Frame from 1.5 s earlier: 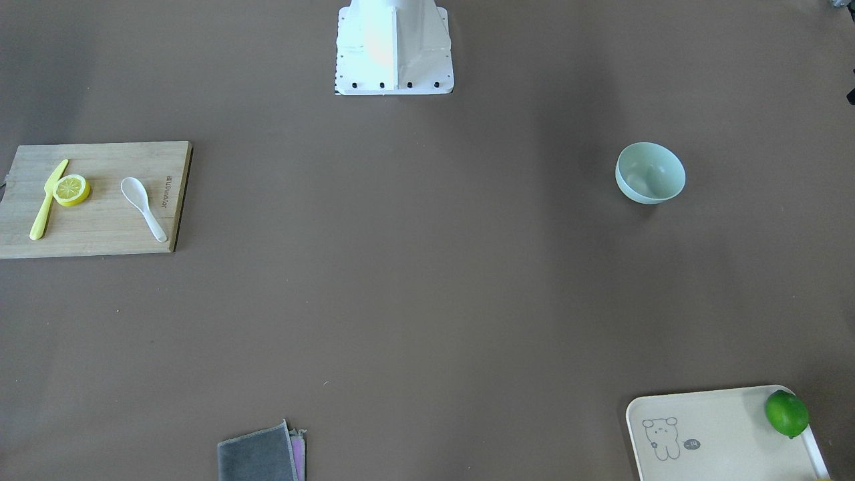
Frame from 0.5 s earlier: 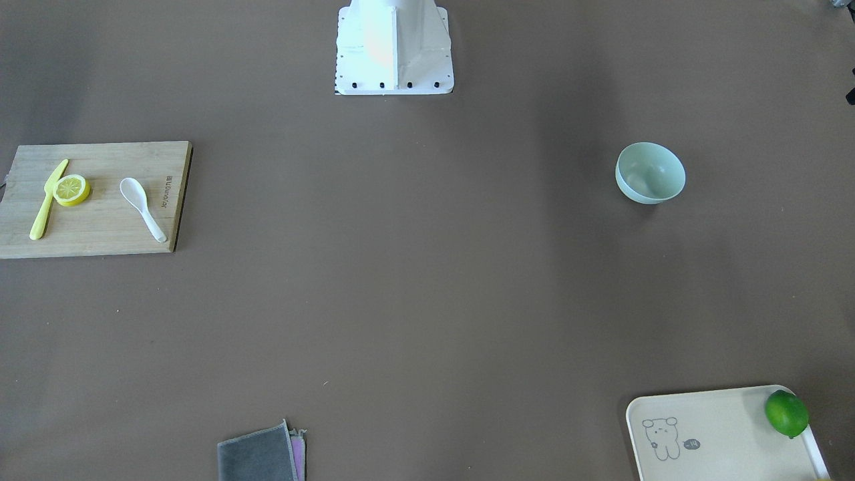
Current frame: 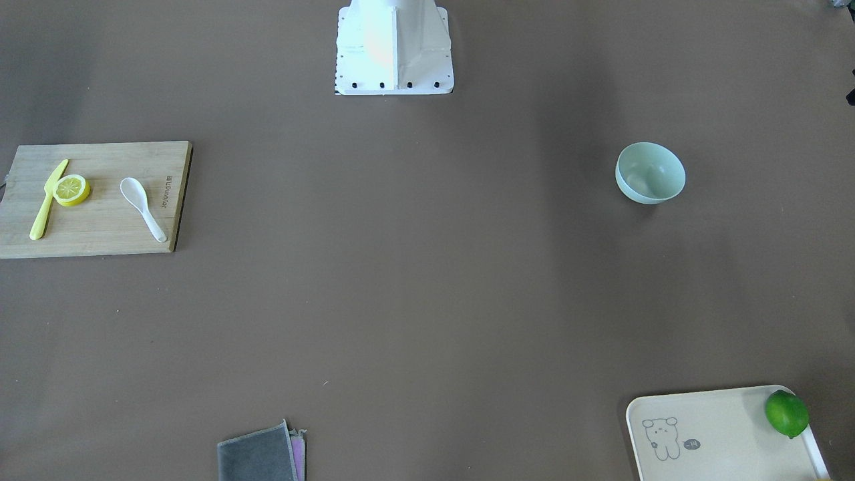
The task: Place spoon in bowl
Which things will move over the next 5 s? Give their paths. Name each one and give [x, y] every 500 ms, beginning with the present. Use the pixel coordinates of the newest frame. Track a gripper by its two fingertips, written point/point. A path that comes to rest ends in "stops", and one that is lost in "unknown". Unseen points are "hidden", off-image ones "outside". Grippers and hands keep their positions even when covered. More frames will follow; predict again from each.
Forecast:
pale green bowl: [651, 172] [651, 172] [651, 172] [651, 172] [651, 172] [651, 172] [651, 172] [651, 172] [648, 173] [638, 174] [627, 175]
robot's left gripper: outside/[851, 101] outside/[852, 101] outside/[852, 101] outside/[851, 101] outside/[831, 107] [796, 136]/[754, 128] [754, 161]/[709, 153] [710, 177]/[670, 168] [696, 188]/[666, 180] [675, 186]/[672, 186] [643, 186]/[641, 186]
robot's right gripper: outside outside outside outside outside outside outside [30, 143]/outside [42, 144]/outside [46, 145]/outside [73, 157]/[22, 180]

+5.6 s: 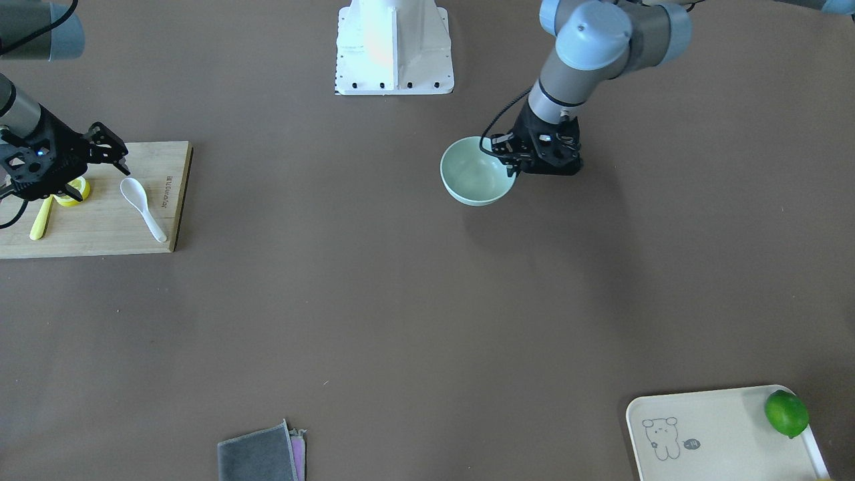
pale green bowl: [477, 171] [434, 172] [396, 174] stops
white soup spoon: [142, 206] [142, 206] [142, 206] [142, 206] [142, 206] [142, 206] [142, 206] [159, 207] [180, 209] [202, 211] [261, 201]
robot's left gripper: [516, 176]/[513, 176] [446, 168]/[443, 168] [431, 179]/[428, 179] [427, 182]/[425, 182] [426, 182]/[424, 182] [426, 183]/[424, 183] [426, 182]/[424, 182] [425, 180]/[422, 180] [437, 172]/[405, 171] [490, 157]/[444, 152] [554, 163]/[506, 155]
robot's right gripper: [123, 171]/[78, 195] [138, 185]/[98, 208] [156, 201]/[120, 222] [156, 211]/[125, 228] [159, 210]/[130, 227] [159, 211]/[137, 224] [153, 215]/[144, 221] [152, 215]/[144, 220] [159, 214]/[151, 219] [197, 218]/[189, 223] [278, 206]/[269, 209]

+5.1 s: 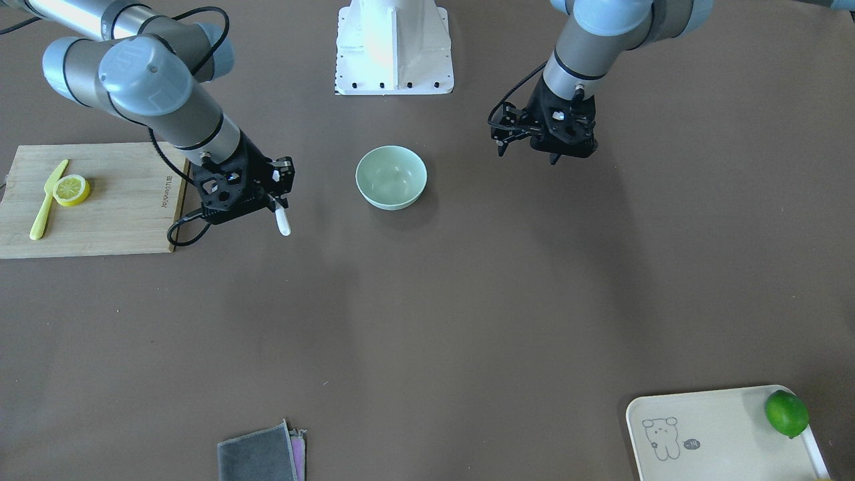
white soup spoon: [275, 199] [354, 181] [375, 179] [380, 182] [383, 185] stops
robot's left gripper: [570, 165]/[522, 157] [610, 172]/[561, 162] [610, 174]/[561, 164] [608, 176]/[560, 166] [609, 177]/[561, 167] [612, 176]/[563, 166] [680, 185]/[628, 173] [813, 177]/[756, 163] outside/[829, 138] outside/[850, 128] outside
robot's right gripper: [298, 201]/[290, 204] [362, 186]/[353, 187] [377, 189]/[369, 188] [381, 190]/[373, 188] [383, 189]/[373, 188] [391, 179]/[349, 174] [285, 171]/[236, 171] [136, 179]/[80, 186] outside outside outside

